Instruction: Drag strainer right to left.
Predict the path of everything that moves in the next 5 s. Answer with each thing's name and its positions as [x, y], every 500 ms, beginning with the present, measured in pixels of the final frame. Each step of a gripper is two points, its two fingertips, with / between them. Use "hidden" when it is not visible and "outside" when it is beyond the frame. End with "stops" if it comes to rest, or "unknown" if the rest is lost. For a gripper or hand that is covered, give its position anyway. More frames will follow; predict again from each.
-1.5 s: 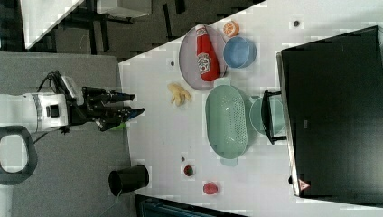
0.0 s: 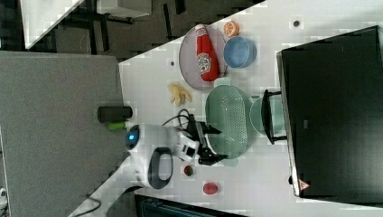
green oval strainer: [227, 122] [223, 121] [220, 120] [215, 123] [210, 125] [203, 129] [196, 134] [186, 134] [177, 133] [168, 133] [160, 134]
robot gripper: [221, 132]/[229, 156] [220, 123]/[226, 146] [219, 114]/[224, 136] [215, 117]/[220, 139] [211, 120]/[215, 142] [203, 124]/[206, 145] [193, 127]/[194, 150] [184, 127]/[184, 148] [174, 125]/[175, 146] [165, 125]/[165, 144] [156, 125]/[157, 144]

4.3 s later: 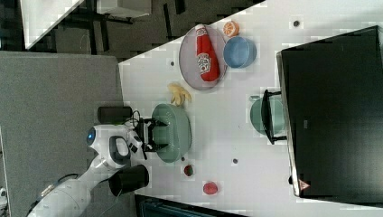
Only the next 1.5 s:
green oval strainer: [171, 132] [163, 133] [159, 134] [159, 134]
robot gripper: [168, 125]/[169, 144] [158, 125]/[159, 144] [159, 127]/[160, 146] [162, 128]/[162, 147]

